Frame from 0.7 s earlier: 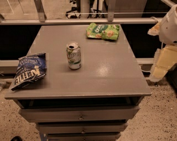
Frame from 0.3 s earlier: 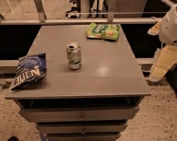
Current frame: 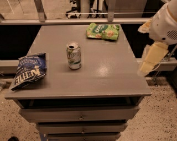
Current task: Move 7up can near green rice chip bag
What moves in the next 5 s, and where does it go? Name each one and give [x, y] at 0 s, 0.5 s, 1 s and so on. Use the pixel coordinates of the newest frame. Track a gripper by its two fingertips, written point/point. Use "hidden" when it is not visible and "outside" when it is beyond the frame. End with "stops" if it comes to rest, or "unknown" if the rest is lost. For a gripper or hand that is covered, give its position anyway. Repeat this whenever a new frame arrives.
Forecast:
7up can: [74, 56] [74, 56] [74, 56] [74, 56] [74, 56] [73, 56] [71, 57] [71, 57] [78, 47] [87, 37] [96, 35]
robot gripper: [141, 74]/[139, 30] [118, 69]/[119, 32] [99, 67]/[104, 35] [84, 68]/[93, 37] [72, 70]/[83, 40] [67, 66]/[76, 44] [62, 62]/[70, 47] [62, 60]/[69, 47] [69, 49]/[76, 38] [79, 40]/[86, 28] [87, 37]/[95, 27]

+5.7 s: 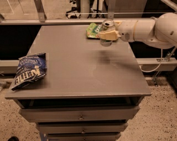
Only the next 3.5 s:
7up can: [107, 33] [114, 34] [118, 34] [120, 34] [123, 35] stops
robot gripper: [98, 34]/[106, 26] [106, 34]/[113, 27] [110, 35]/[117, 27] [112, 35]/[119, 27] [114, 35]/[122, 28] [112, 40]/[124, 27] [118, 42]/[134, 25] [124, 41]/[143, 24]

